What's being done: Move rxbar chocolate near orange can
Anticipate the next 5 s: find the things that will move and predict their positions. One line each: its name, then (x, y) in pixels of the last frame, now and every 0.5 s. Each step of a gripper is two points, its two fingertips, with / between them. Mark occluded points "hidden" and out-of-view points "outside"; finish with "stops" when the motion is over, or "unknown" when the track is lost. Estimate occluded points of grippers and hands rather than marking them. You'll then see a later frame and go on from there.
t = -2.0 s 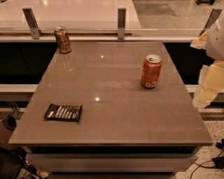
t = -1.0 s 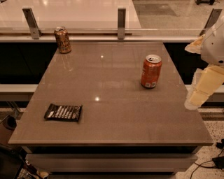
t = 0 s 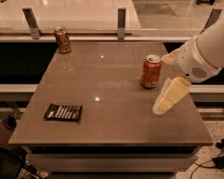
robot gripper with yellow fingers: (156, 111)/(162, 58) (139, 114)/(149, 63) (122, 117)/(135, 68) (108, 119)/(124, 72) (103, 121)/(119, 76) (97, 123)/(113, 79) (91, 124)/(107, 81) (86, 124)/(101, 80) (82, 126)/(96, 81) (78, 127)/(92, 83) (70, 130)/(86, 84)

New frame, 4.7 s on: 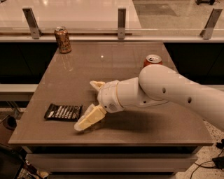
black chocolate RXBAR: (63, 113) (63, 113) (63, 113) (63, 113) (63, 113) (62, 115) (64, 113) (67, 108) (71, 96) (79, 84) (87, 73)
robot gripper with yellow fingers: (77, 128)/(91, 83) (67, 131)/(84, 85) (57, 134)/(77, 88) (52, 134)/(71, 93) (50, 128)/(65, 98) (51, 121)/(59, 105) (53, 117)/(61, 103) (57, 111)/(64, 98) (61, 99)/(68, 86) (69, 87)/(76, 75) (78, 75)/(84, 64)

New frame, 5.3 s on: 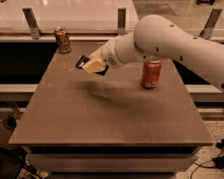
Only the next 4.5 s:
black chocolate RXBAR: (92, 65) (92, 56) (92, 46) (92, 40) (89, 41) (87, 41) (84, 43) (83, 45) (83, 47) (82, 48)
robot gripper with yellow fingers: (83, 67)/(89, 57) (83, 58)/(90, 48) (84, 48)/(90, 39) (83, 41)/(89, 33) (81, 42)/(87, 34) (78, 43)/(84, 35) (76, 47)/(81, 38) (75, 49)/(80, 41) (75, 50)/(79, 42) (74, 51)/(79, 43)

